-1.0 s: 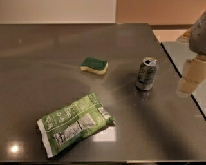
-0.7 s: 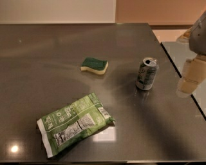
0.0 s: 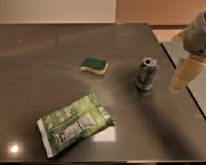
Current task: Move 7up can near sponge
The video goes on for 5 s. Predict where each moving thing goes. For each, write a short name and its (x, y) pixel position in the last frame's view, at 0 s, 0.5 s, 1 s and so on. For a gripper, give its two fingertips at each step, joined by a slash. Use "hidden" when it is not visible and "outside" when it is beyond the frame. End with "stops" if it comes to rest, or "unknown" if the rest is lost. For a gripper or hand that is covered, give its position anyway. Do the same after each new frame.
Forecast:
7up can: (147, 74) (147, 74) (147, 74) (147, 74) (145, 73) (141, 72) (133, 68) (127, 64) (123, 62) (121, 61) (120, 61)
robot gripper: (174, 91)/(172, 41) (163, 88)/(165, 43) (155, 87)/(158, 47) (149, 86)/(153, 53) (144, 81)/(148, 57) (140, 75)/(142, 59) (132, 69)/(135, 55) (126, 65)/(129, 51) (123, 63)/(124, 49) (121, 62)/(122, 48) (122, 65)/(122, 43)

